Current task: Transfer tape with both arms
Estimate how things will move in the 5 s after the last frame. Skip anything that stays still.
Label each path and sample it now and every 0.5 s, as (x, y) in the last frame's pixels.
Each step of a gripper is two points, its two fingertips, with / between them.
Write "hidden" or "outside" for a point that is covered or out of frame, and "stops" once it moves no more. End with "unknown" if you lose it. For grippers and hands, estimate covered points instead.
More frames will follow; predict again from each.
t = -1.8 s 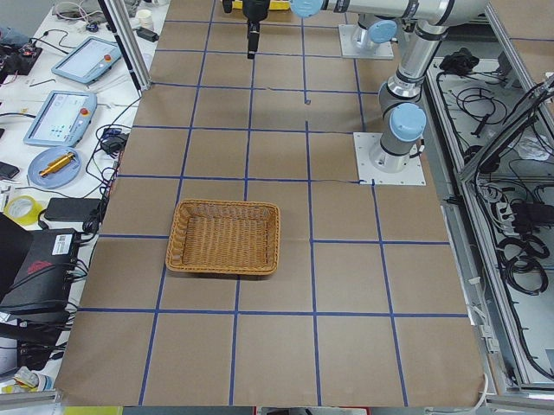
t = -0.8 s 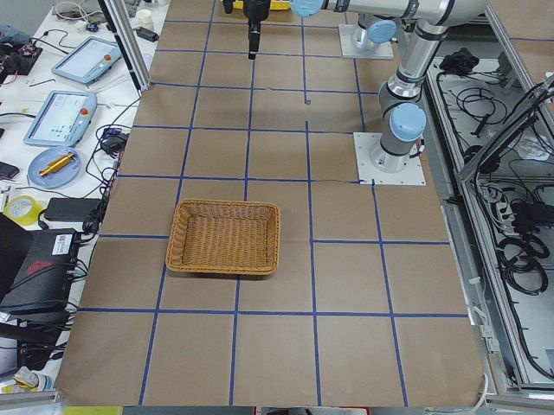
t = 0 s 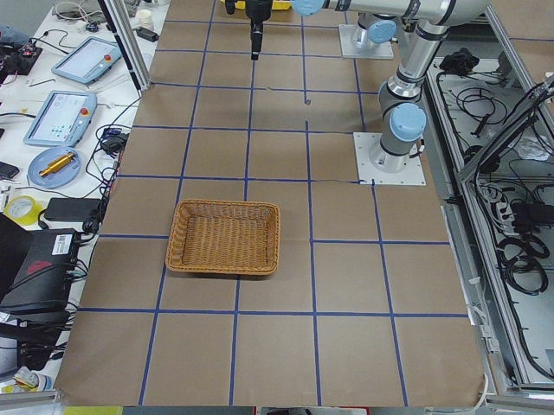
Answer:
robot's right gripper: outside outside outside outside outside outside outside outside outside outside (249, 40)/(251, 37)

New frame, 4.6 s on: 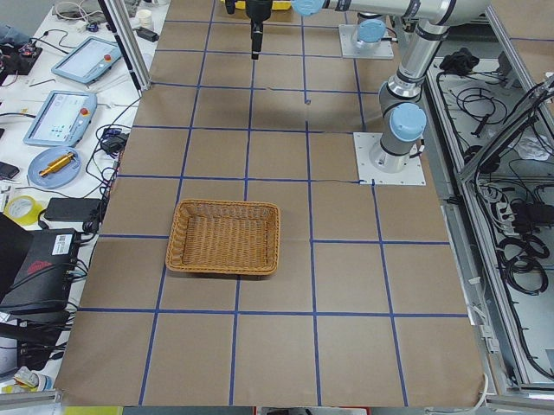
yellow tape roll: hidden hidden (265, 68) (270, 77) (274, 85) (274, 85) (274, 85) (274, 85) (273, 84) (271, 82) (268, 81)
robot's left gripper: (255, 60)/(254, 42) (255, 60)/(254, 42) (255, 60)/(254, 42) (255, 60)/(254, 43) (255, 60)/(254, 43) (256, 62)/(255, 45) (260, 64)/(262, 48) (263, 83)/(266, 67) (269, 90)/(271, 76) (273, 97)/(274, 86) (271, 93)/(271, 89)
robot's right gripper: outside (251, 48)/(253, 46) (261, 80)/(263, 78) (267, 89)/(269, 87) (266, 90)/(272, 83) (250, 58)/(258, 48) (253, 11)/outside outside outside outside outside

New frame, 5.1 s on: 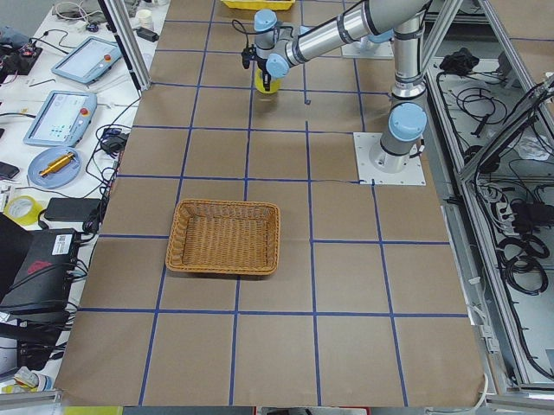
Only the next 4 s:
yellow tape roll: (267, 80) (254, 111) (241, 143) (239, 195) (235, 225) (230, 236) stops
robot's left gripper: (266, 91)/(266, 88) (243, 97)/(244, 93) (233, 148)/(234, 144) (233, 218)/(235, 213) (225, 246)/(228, 241) (219, 244)/(224, 236) (208, 173)/(218, 159) (226, 92)/(230, 78) (258, 66)/(259, 49)

